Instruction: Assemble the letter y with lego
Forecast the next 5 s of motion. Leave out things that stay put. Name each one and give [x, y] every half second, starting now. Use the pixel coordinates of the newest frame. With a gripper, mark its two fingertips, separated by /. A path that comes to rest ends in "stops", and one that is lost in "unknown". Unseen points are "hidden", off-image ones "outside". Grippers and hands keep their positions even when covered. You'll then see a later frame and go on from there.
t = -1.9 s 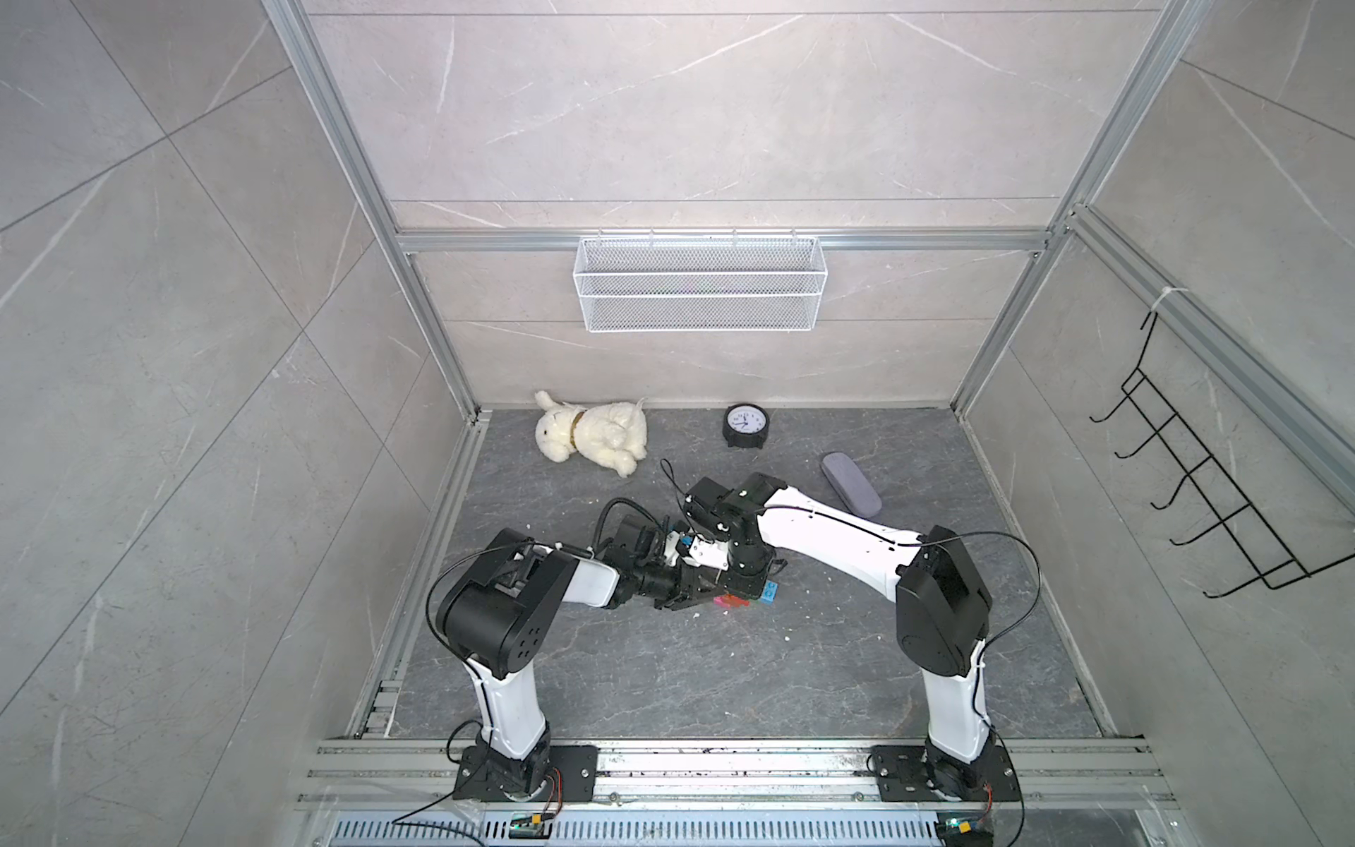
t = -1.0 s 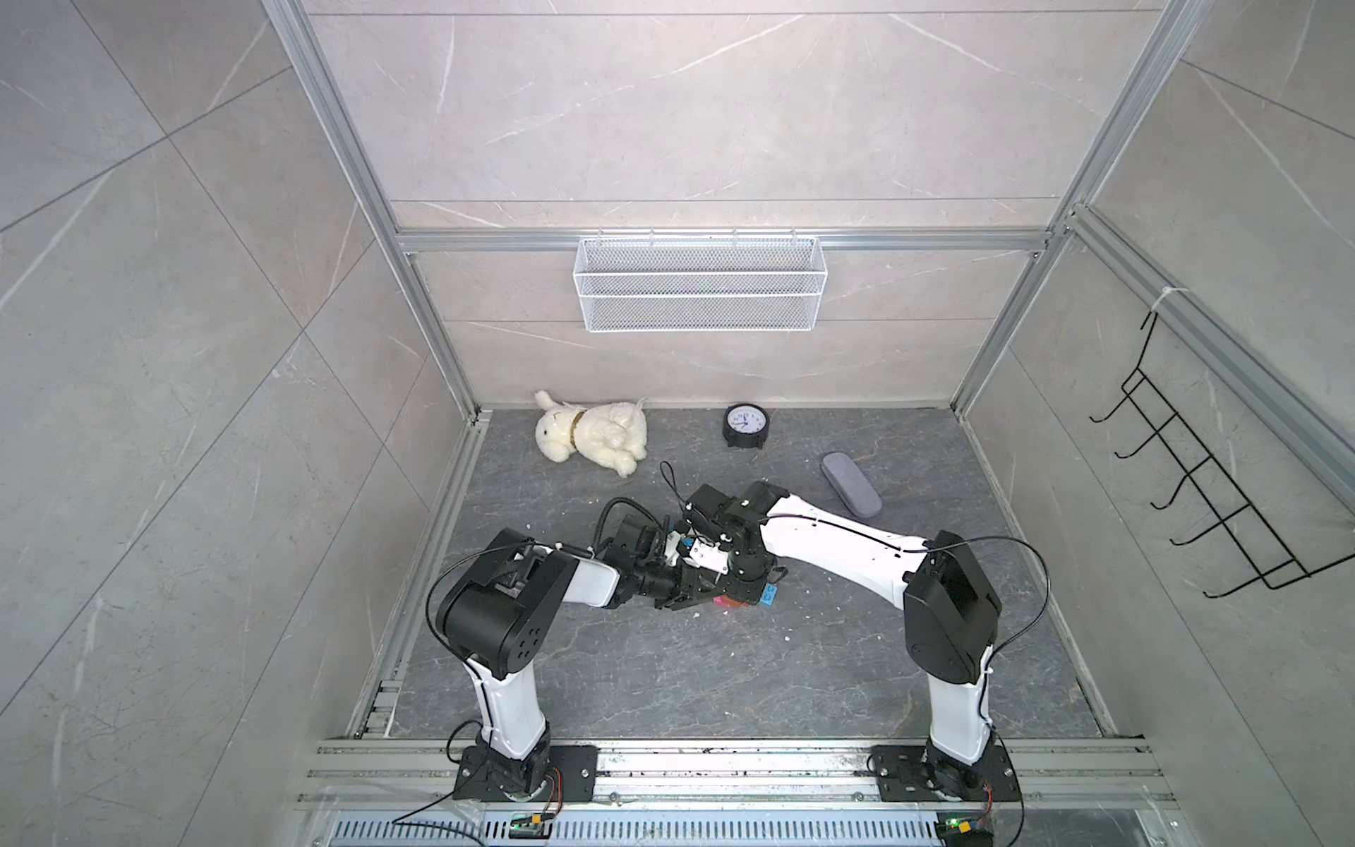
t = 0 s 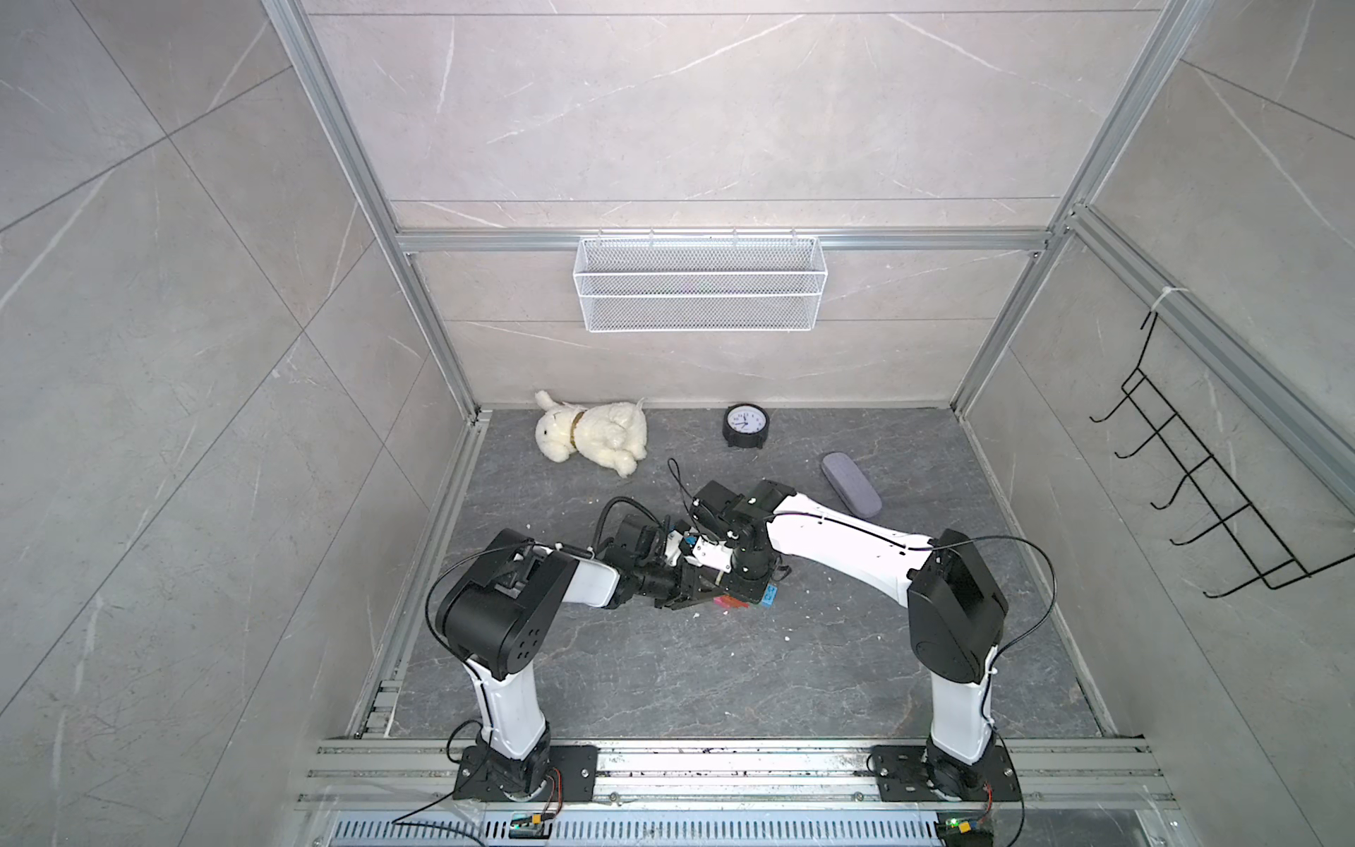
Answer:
red, orange and pink lego piece: [728, 595] [727, 596] [726, 597] [724, 596] [721, 594] [718, 587] [712, 581] [696, 573] [682, 558] stops
green, lime and blue lego piece: [747, 589] [746, 589] [745, 589] [744, 588] [743, 585] [739, 581] [735, 576] [723, 573] [710, 562] [703, 553] [702, 551]
robot's left gripper: [713, 600]/[725, 595] [713, 600]/[724, 595] [712, 601]/[724, 595] [709, 599]/[722, 593] [703, 599]/[719, 593] [688, 590]/[707, 582] [658, 558]/[679, 550] [643, 504]/[663, 530] [669, 530]/[674, 580] [685, 525]/[688, 577] [690, 524]/[695, 572]
robot's right gripper: [742, 600]/[748, 585] [742, 600]/[749, 585] [742, 598]/[748, 583] [739, 597]/[745, 582] [739, 596]/[745, 581] [733, 588]/[740, 574] [729, 583]/[737, 570] [717, 575]/[728, 567] [701, 564]/[712, 562] [695, 552]/[705, 552] [692, 549]/[703, 550]

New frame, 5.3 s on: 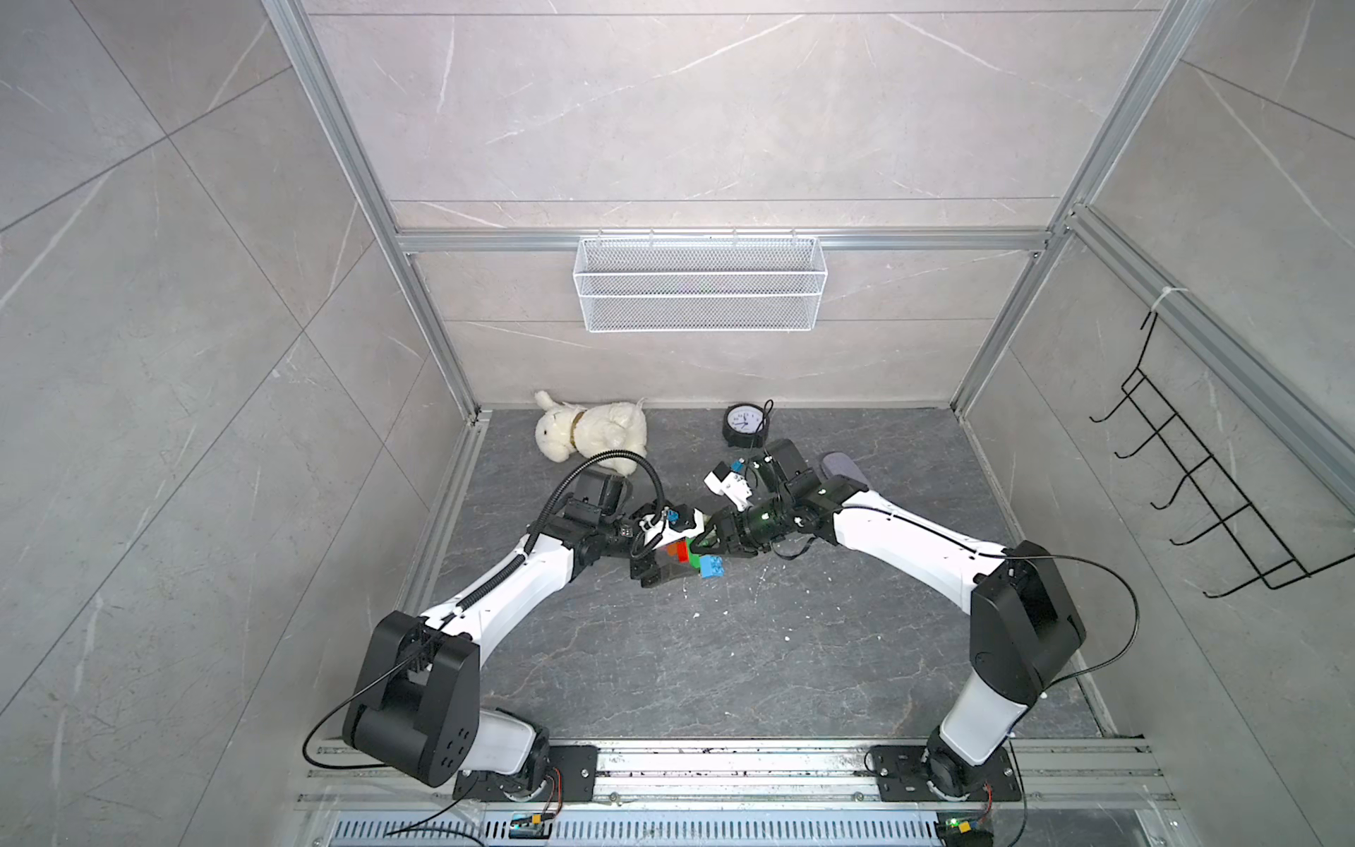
green, lime and blue lego piece: [701, 551] [700, 552] [699, 553] [702, 525] [704, 508] [701, 519] stops
robot's left gripper: [693, 525]/[697, 571] [697, 533]/[700, 570] [695, 537]/[699, 573] [688, 521]/[709, 543] [693, 521]/[724, 523] [682, 538]/[713, 534] [683, 537]/[715, 533] [678, 531]/[725, 525] [587, 502]/[636, 498] [527, 548]/[576, 544] [515, 538]/[566, 531]
robot's right gripper: [692, 550]/[702, 551] [693, 550]/[703, 552] [699, 545]/[720, 548] [742, 499]/[766, 501] [757, 515]/[783, 521] [769, 517]/[796, 524] [770, 518]/[797, 526] [775, 521]/[808, 529] [829, 522]/[884, 524] [858, 543]/[912, 545] [851, 525]/[901, 524]

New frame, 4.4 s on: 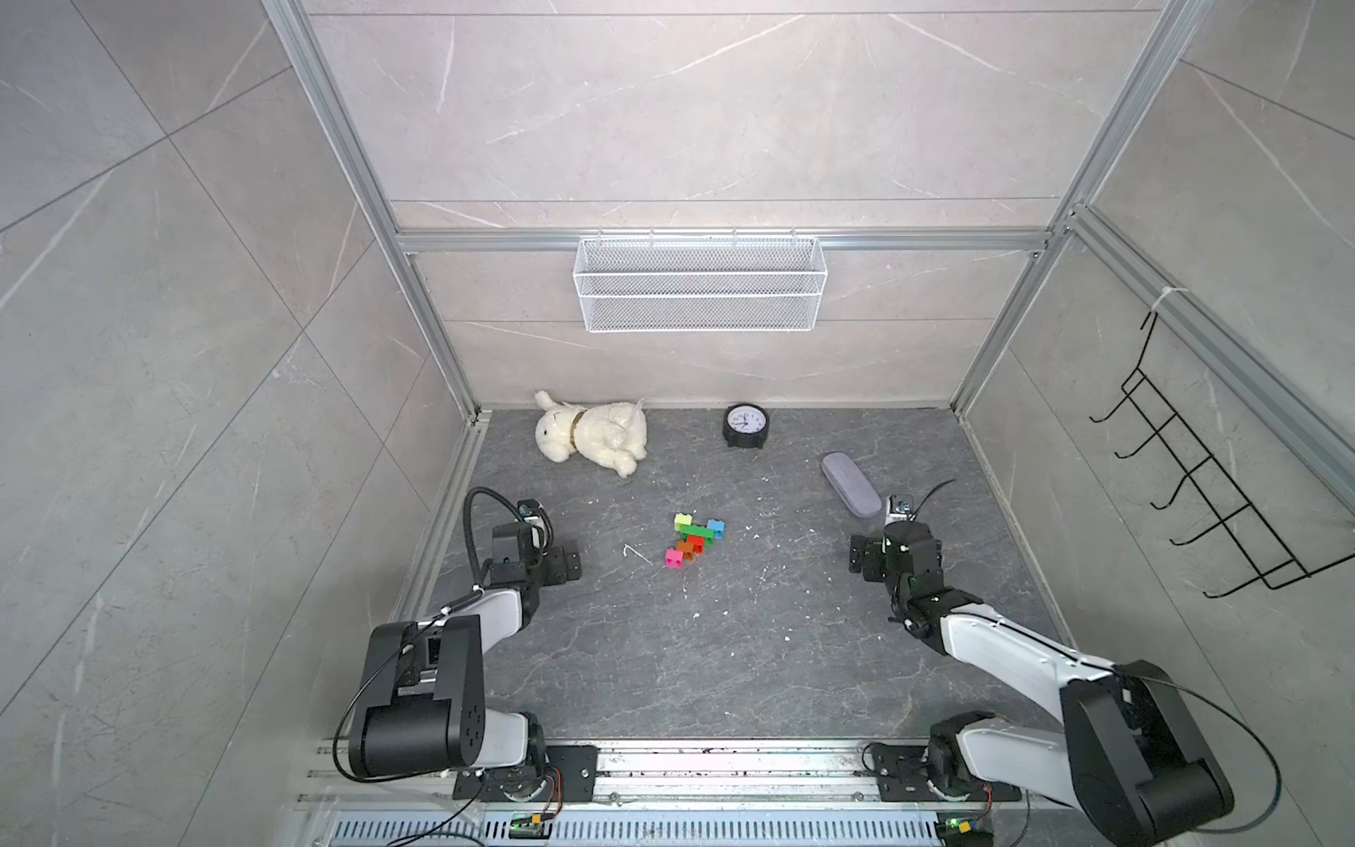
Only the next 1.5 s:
robot's right gripper: [859, 538]/[914, 541] [853, 530]/[904, 530] [848, 519]/[897, 517] [848, 519]/[896, 517]

